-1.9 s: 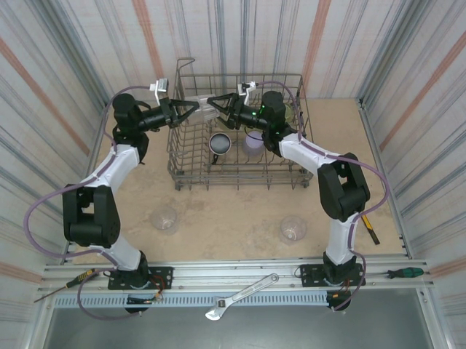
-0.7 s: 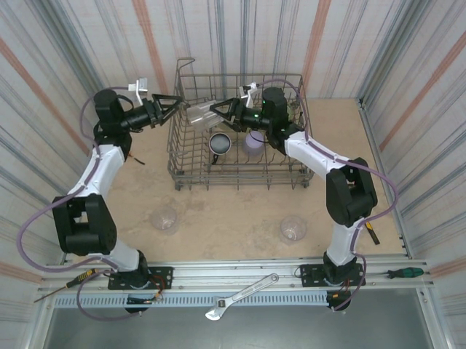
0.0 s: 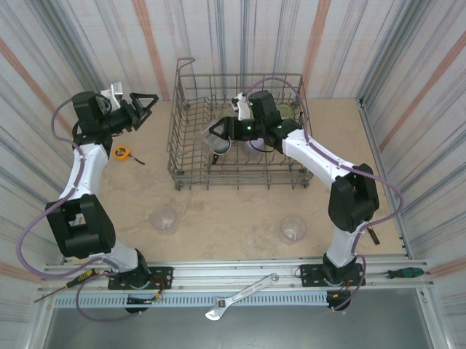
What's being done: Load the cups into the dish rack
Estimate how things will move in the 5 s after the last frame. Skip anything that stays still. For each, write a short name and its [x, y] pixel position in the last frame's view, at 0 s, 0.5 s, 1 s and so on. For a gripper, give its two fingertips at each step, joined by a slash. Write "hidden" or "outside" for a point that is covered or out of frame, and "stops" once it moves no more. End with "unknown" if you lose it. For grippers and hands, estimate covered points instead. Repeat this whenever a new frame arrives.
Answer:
clear plastic cup: [214, 136] [205, 151] [198, 158] [197, 161] [192, 161] [189, 162] [187, 165] [184, 166] stops
robot's left gripper: [151, 111]/[157, 98] [148, 113]/[154, 99] [148, 113]/[154, 99] [148, 113]/[154, 99] [148, 112]/[154, 98] [148, 112]/[154, 98] [148, 112]/[153, 97] [148, 112]/[153, 97] [148, 112]/[153, 97] [148, 114]/[153, 99] [140, 119]/[150, 103]
robot's right gripper: [210, 131]/[223, 132] [202, 148]/[214, 142] [195, 158]/[205, 147] [196, 164]/[204, 152] [190, 164]/[198, 151] [187, 165]/[195, 152] [186, 169]/[194, 156] [181, 169]/[192, 151] [183, 169]/[195, 148] [193, 169]/[207, 148] [208, 160]/[227, 144]

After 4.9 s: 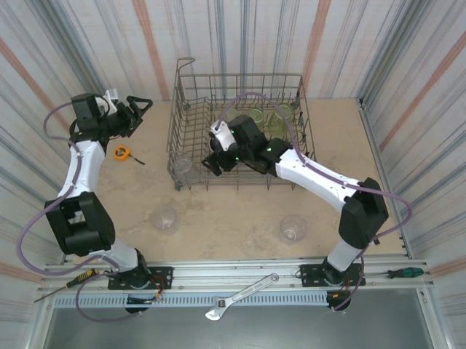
clear plastic cup: [165, 220] [165, 220] [165, 220] [165, 220] [165, 220] [165, 220] [169, 216] [165, 209] [153, 194] [147, 171] [148, 143]
robot's left gripper: [142, 119]/[151, 103] [127, 130]/[143, 114] [144, 177]/[166, 164] [143, 198]/[167, 186] [144, 214]/[163, 202] [151, 222]/[165, 215] [158, 220]/[159, 219] [156, 214]/[157, 214] [143, 201]/[143, 201] [127, 178]/[128, 178] [131, 145]/[132, 145]
robot's right gripper: [204, 163]/[222, 145] [221, 157]/[242, 144] [233, 150]/[253, 141] [234, 152]/[254, 143] stops

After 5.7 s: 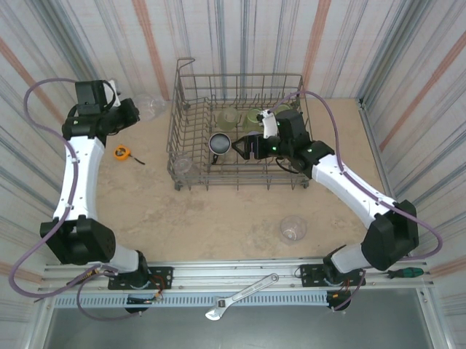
clear plastic cup: [149, 107] [162, 100] [170, 98] [174, 98] [182, 100] [191, 104] [193, 107] [193, 109] [196, 109] [200, 118] [195, 126]
robot's left gripper: [136, 112]/[137, 112] [148, 102]/[148, 102] [157, 105]/[157, 105] [161, 103]/[161, 103] [171, 106]/[171, 105] [181, 108]/[181, 108] [184, 111]/[184, 110] [182, 112]/[183, 109] [168, 110]/[171, 104] [144, 112]/[149, 103] [136, 119]/[144, 105]
robot's right gripper: [233, 145]/[253, 142] [225, 137]/[244, 136] [219, 124]/[235, 125] [211, 113]/[223, 117] [205, 102]/[213, 108] [197, 97]/[202, 106] [197, 97]/[199, 105] [198, 97]/[198, 104] [204, 96]/[205, 103] [203, 107]/[209, 113] [194, 112]/[204, 113]

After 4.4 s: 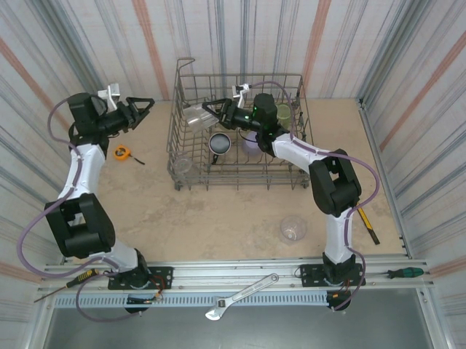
clear plastic cup: [200, 117] [196, 125] [193, 131] [189, 137] [187, 142] [187, 146] stops
robot's left gripper: [149, 110]/[153, 102] [136, 118]/[143, 105] [135, 119]/[144, 105] [135, 119]/[143, 105] [135, 120]/[143, 105] [135, 120]/[143, 105] [135, 120]/[143, 104] [135, 120]/[143, 104] [135, 120]/[143, 104] [134, 121]/[142, 105] [142, 120]/[158, 108]
robot's right gripper: [204, 105]/[208, 112] [196, 111]/[205, 113] [192, 117]/[204, 115] [186, 127]/[199, 122] [182, 133]/[195, 125] [183, 139]/[196, 131] [181, 143]/[194, 134] [176, 140]/[193, 127] [176, 140]/[196, 126] [190, 120]/[212, 111] [212, 124]/[236, 118]

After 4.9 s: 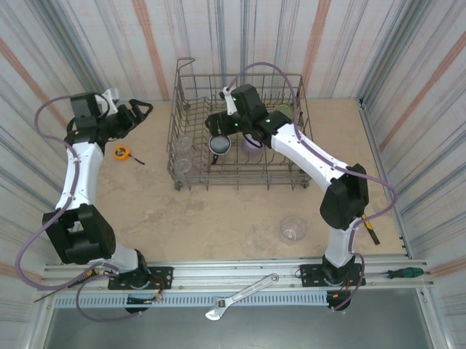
clear plastic cup: [293, 229] [293, 229] [293, 229] [293, 229] [293, 229] [293, 229] [293, 229] [291, 228] [291, 226] [293, 217] [288, 195]
robot's left gripper: [137, 121]/[151, 107] [162, 120]/[184, 114] [206, 143]/[231, 147] [240, 168]/[266, 177] [264, 190]/[287, 202] [274, 208]/[289, 218] [279, 214]/[288, 220] [282, 217]/[285, 219] [281, 217]/[282, 218] [284, 208]/[284, 209] [278, 188]/[279, 189]
robot's right gripper: [207, 123]/[231, 116] [236, 126]/[260, 122] [254, 132]/[278, 130] [266, 135]/[290, 137] [275, 136]/[299, 140] [282, 137]/[307, 142] [284, 137]/[308, 142] [284, 139]/[309, 144] [288, 139]/[312, 144] stops

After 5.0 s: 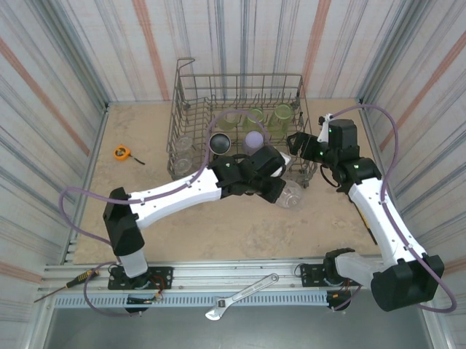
clear plastic cup: [288, 195] [264, 167] [241, 139] [224, 124] [207, 112] [191, 100] stops
robot's left gripper: [278, 188]/[279, 188] [258, 160]/[259, 160] [227, 134]/[228, 134] [202, 115]/[202, 115] [188, 109]/[188, 108] [179, 106]/[179, 106] [180, 104]/[180, 104] [180, 103]/[180, 102] [181, 102]/[181, 101] [181, 102]/[181, 101] [167, 105]/[167, 96]
robot's right gripper: [289, 139]/[312, 145] [287, 138]/[310, 144] [284, 133]/[305, 139] [275, 126]/[293, 133] [252, 126]/[267, 132] [226, 113]/[237, 119] [211, 105]/[219, 110] [202, 99]/[207, 104] [198, 95]/[200, 100] stops

